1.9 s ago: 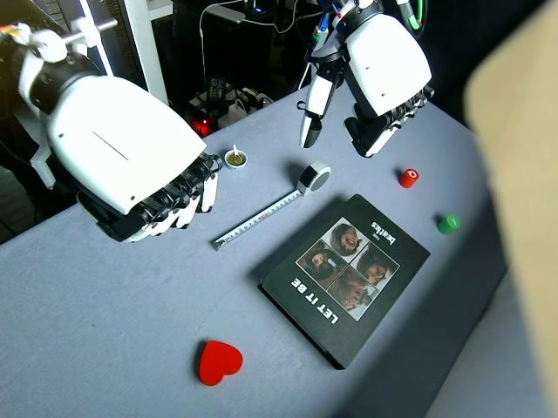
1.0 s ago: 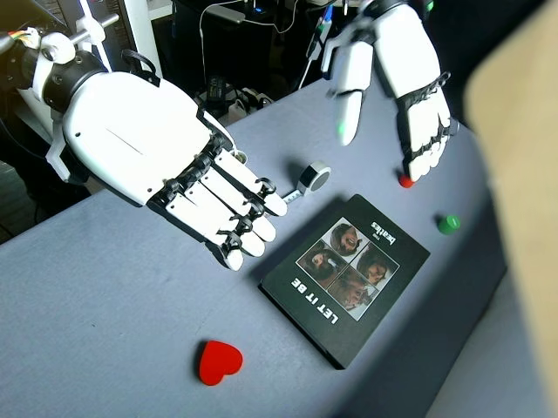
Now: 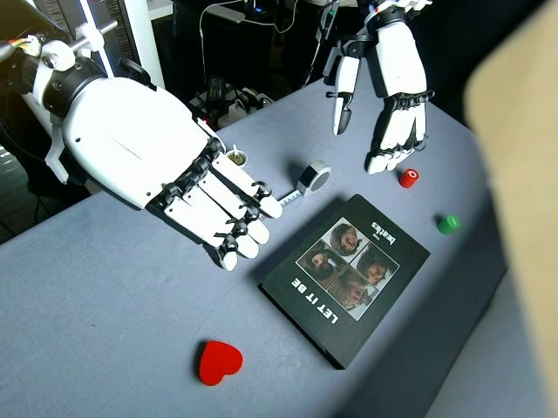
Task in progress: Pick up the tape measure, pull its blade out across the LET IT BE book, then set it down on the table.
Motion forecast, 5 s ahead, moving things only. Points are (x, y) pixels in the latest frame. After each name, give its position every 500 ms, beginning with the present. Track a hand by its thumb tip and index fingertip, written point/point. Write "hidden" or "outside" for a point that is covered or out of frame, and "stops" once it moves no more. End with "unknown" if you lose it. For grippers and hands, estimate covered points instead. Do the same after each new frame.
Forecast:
right robot hand: (337, 134)/(371, 172) (318, 136)/(342, 173) (316, 142)/(341, 175) (314, 147)/(341, 177) (311, 153)/(341, 179) (304, 156)/(333, 182) (300, 158)/(329, 184) (299, 163)/(327, 188) (297, 167)/(323, 190) (294, 169)/(315, 188) (303, 169)/(322, 187)

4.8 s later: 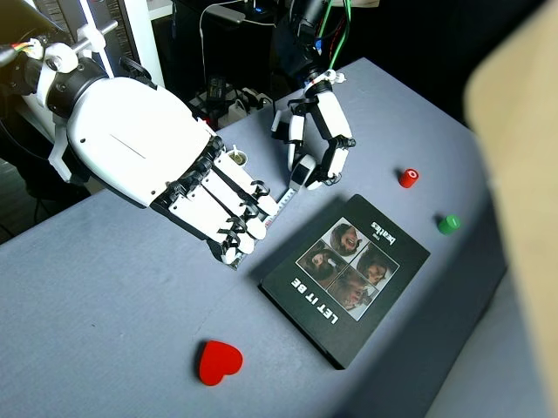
silver tape measure: (303, 172) (334, 170) (365, 168) (394, 167) (409, 165) (406, 166) stops
left robot hand: (223, 173)/(276, 212) (249, 184)/(296, 222) (274, 194)/(317, 232) (309, 203)/(347, 238) (369, 215)/(408, 239) (368, 219)/(402, 243) (368, 223)/(397, 246) (357, 226)/(376, 249) (358, 225)/(385, 249) (354, 227)/(377, 249) (349, 229)/(369, 248)
right robot hand: (291, 170)/(310, 187) (321, 168)/(341, 187) (351, 165)/(372, 187) (378, 164)/(402, 187) (390, 163)/(414, 186) (388, 163)/(412, 186) stops

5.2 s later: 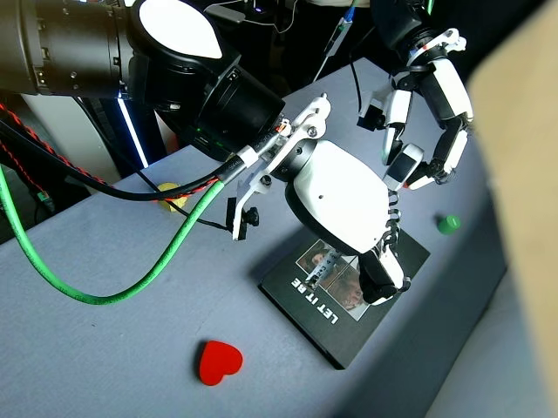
left robot hand: (348, 230)/(366, 248) (346, 233)/(359, 246) (346, 233)/(357, 245) (344, 235)/(352, 244) (337, 244)/(345, 253) (331, 253)/(338, 262) (324, 264)/(332, 273) (316, 277)/(324, 286) (308, 292)/(316, 300) (298, 312)/(306, 320) (289, 340)/(298, 349)

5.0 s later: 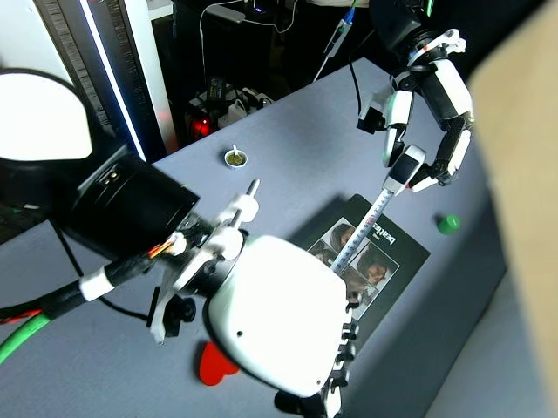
silver tape measure: (405, 169) (405, 169) (406, 169) (406, 169) (402, 172) (398, 177) (404, 184) (413, 186) (411, 186) (407, 186) (405, 186)
left robot hand: (290, 338)/(299, 347) (282, 363)/(290, 372) (279, 373)/(287, 382) (265, 376)/(336, 381) (282, 303)/(368, 316) (301, 237)/(384, 249) (307, 212)/(385, 222) (306, 208)/(381, 232) (306, 203)/(378, 234) (305, 200)/(377, 231) (305, 199)/(377, 230)
right robot hand: (387, 165)/(412, 190) (387, 165)/(412, 190) (387, 165)/(413, 190) (388, 165)/(414, 189) (385, 168)/(409, 191) (384, 172)/(405, 196) (390, 179)/(410, 202) (399, 182)/(419, 203) (397, 183)/(417, 204) (393, 183)/(412, 205) (391, 183)/(409, 204)

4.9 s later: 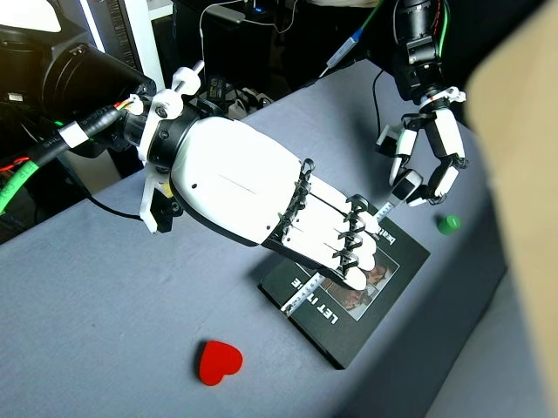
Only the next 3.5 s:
silver tape measure: (405, 186) (398, 185) (379, 153) (353, 155) (344, 164) (336, 171) (333, 170) (330, 168)
left robot hand: (305, 199)/(378, 230) (303, 198)/(375, 227) (303, 197)/(375, 226) (303, 196)/(373, 225) (301, 195)/(370, 224) (299, 196)/(365, 224) (297, 201)/(353, 227) (295, 205)/(340, 230)
right robot hand: (391, 184)/(410, 205) (385, 180)/(402, 202) (367, 146)/(383, 171) (340, 151)/(356, 172) (338, 156)/(354, 181) (340, 161)/(359, 189) (359, 162)/(390, 195) (378, 164)/(421, 202)

